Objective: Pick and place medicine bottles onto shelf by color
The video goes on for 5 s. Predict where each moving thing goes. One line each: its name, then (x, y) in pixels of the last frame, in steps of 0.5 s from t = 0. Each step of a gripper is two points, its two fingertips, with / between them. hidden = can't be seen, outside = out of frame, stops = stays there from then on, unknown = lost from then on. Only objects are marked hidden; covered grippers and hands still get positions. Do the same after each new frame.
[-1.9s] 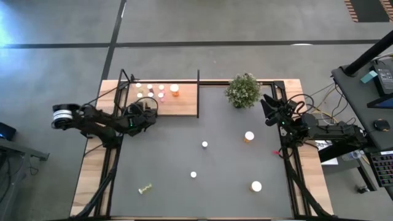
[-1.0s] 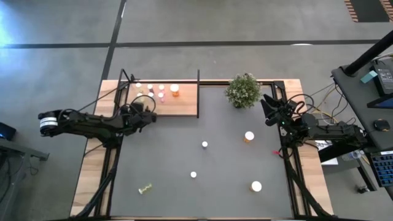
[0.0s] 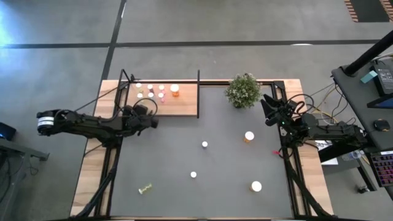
robot's left gripper: (146, 109)/(152, 112) (150, 112)/(155, 116) (153, 116)/(158, 120) (155, 119)/(159, 125) (157, 123)/(159, 129) (159, 123)/(161, 129) (164, 120)/(166, 126) (163, 107)/(165, 115) (182, 120)/(181, 127) (190, 164)/(188, 168) (152, 209)/(154, 211)

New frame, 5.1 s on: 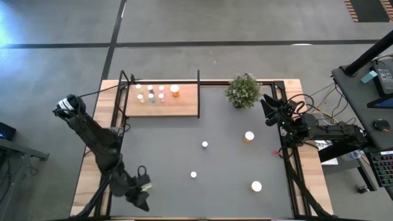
robot's left gripper: (146, 209)/(149, 211) (137, 188)/(142, 193) (142, 189)/(145, 195) (143, 188)/(145, 192) (145, 191)/(146, 194) (147, 185)/(149, 192) (156, 176)/(159, 181) (162, 172)/(165, 176) (150, 179)/(156, 186) (149, 182)/(152, 186) (161, 169)/(163, 171)

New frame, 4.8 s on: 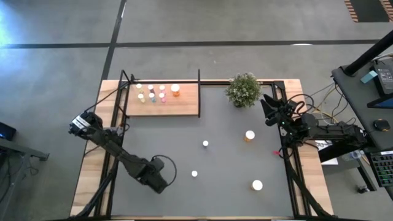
yellow-green medicine bottle with white cap: hidden (165, 152) (166, 148) (166, 144) hidden hidden (168, 143) (168, 143) (167, 144) hidden hidden
robot's left gripper: (154, 178)/(156, 180) (168, 150)/(171, 152) (166, 142)/(169, 144) (166, 141)/(172, 145) (173, 137)/(174, 144) (180, 140)/(173, 145) (177, 143)/(169, 144) (172, 144)/(166, 141) (171, 145)/(164, 141) (172, 142)/(164, 142) (171, 143)/(163, 145)

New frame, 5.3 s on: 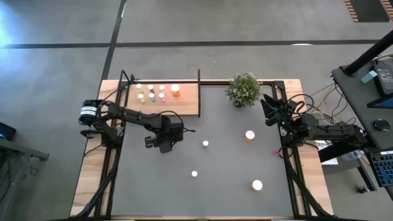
yellow-green medicine bottle with white cap: hidden hidden hidden (190, 136) (175, 115) (160, 106) (152, 106) (145, 107) (141, 107) stops
robot's left gripper: (170, 143)/(163, 145) (171, 143)/(168, 144) (180, 141)/(178, 144) (190, 133)/(189, 137) (173, 113)/(175, 116) (158, 103)/(161, 104) (151, 104)/(154, 106) (143, 104)/(146, 105) (140, 105)/(143, 106) stops

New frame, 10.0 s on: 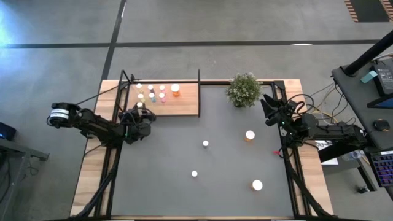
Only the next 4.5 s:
robot's left gripper: (138, 103)/(144, 103) (137, 102)/(144, 102) (136, 100)/(143, 100) (135, 94)/(143, 94) (159, 92)/(166, 96) (182, 114)/(186, 122) (204, 135)/(207, 144) (205, 139)/(209, 148) (204, 136)/(209, 143) (205, 137)/(209, 142)

